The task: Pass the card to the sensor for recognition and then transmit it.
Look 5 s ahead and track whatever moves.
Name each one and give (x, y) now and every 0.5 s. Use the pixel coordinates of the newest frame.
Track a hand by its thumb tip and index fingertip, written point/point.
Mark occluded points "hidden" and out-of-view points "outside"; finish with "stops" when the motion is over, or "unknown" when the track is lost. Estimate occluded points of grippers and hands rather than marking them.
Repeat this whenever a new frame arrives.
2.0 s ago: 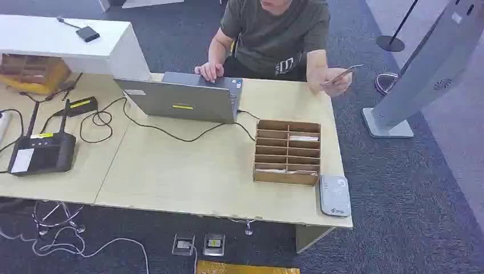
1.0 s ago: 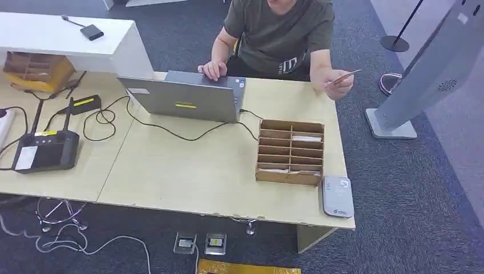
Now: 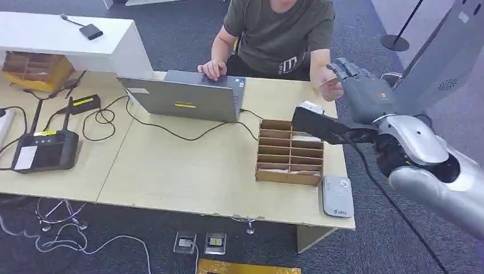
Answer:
gold patterned card: (334, 79) (322, 112) (328, 125) (344, 124) (342, 116) (344, 121) (354, 146) (364, 170) (360, 185) (347, 192) (341, 192)
right robot hand: (337, 100)/(328, 66) (328, 117)/(322, 78) (333, 123)/(332, 83) (349, 122)/(351, 83) (345, 117)/(347, 94) (347, 124)/(349, 111) (358, 149)/(360, 135) (368, 174)/(372, 160) (363, 188)/(367, 175) (351, 194)/(355, 182) (344, 195)/(347, 183)
human hand on the right: (327, 83)/(340, 83) (321, 110)/(331, 112) (329, 120)/(336, 123) (346, 120)/(352, 120) (338, 112)/(352, 103) (323, 104)/(338, 92) (298, 96)/(304, 90) (273, 88)/(269, 88) (262, 85)/(255, 88) stops

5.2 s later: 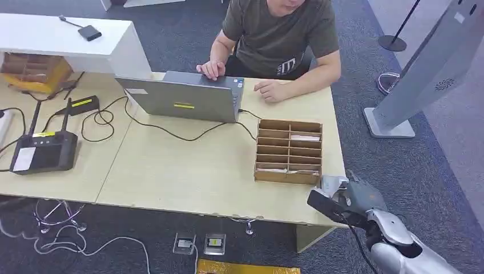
gold patterned card: (338, 192) (346, 189) (377, 148) (380, 107) (320, 103) (294, 90) (271, 79) (272, 93) (267, 96) stops
right robot hand: (341, 195)/(344, 183) (349, 192)/(352, 181) (380, 153)/(385, 140) (383, 111)/(391, 95) (322, 107)/(324, 91) (308, 112)/(306, 88) (297, 118)/(289, 85) (311, 137)/(306, 100) (319, 164)/(318, 122) (321, 182)/(324, 135) (317, 188)/(320, 143)
human hand on the right: (262, 85)/(254, 89) (262, 85)/(255, 89) (263, 84)/(256, 88) (267, 80)/(260, 84) (317, 98)/(327, 105) (299, 87)/(302, 93) (282, 79)/(280, 84) (275, 93)/(277, 99) (270, 96)/(270, 101) stops

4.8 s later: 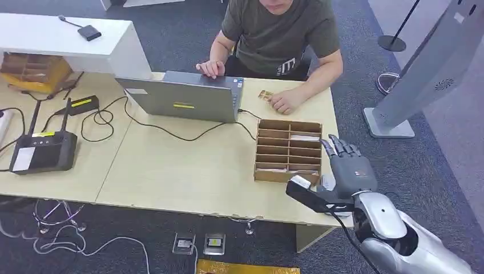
thin pale card: (303, 172) (303, 172) (303, 172) (303, 172) (303, 172) (303, 172) (303, 172) (303, 172) (302, 166) (297, 167) (296, 159)
right robot hand: (319, 186)/(322, 140) (314, 190)/(317, 147) (314, 185)/(317, 145) (314, 184)/(316, 146) (309, 182)/(309, 145) (306, 178)/(305, 143) (306, 178)/(308, 142) (304, 178)/(312, 142) (304, 170)/(307, 158) (300, 172)/(302, 160) (299, 163)/(300, 151)

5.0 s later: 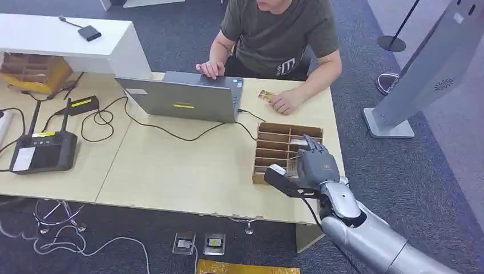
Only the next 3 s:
thin pale card: (296, 159) (309, 132) (309, 125) (303, 114) (297, 103) (289, 98) (280, 92)
right robot hand: (299, 163)/(300, 151) (315, 132)/(317, 117) (317, 123)/(319, 108) (305, 117)/(307, 98) (293, 111)/(296, 89) (366, 137)/(371, 114) (440, 162)/(447, 139)
human hand on the right: (272, 98)/(271, 103) (275, 97)/(273, 101) (297, 93)/(302, 116) (297, 90)/(300, 111) (297, 88)/(298, 105) (289, 91)/(289, 103) (281, 94)/(280, 101)

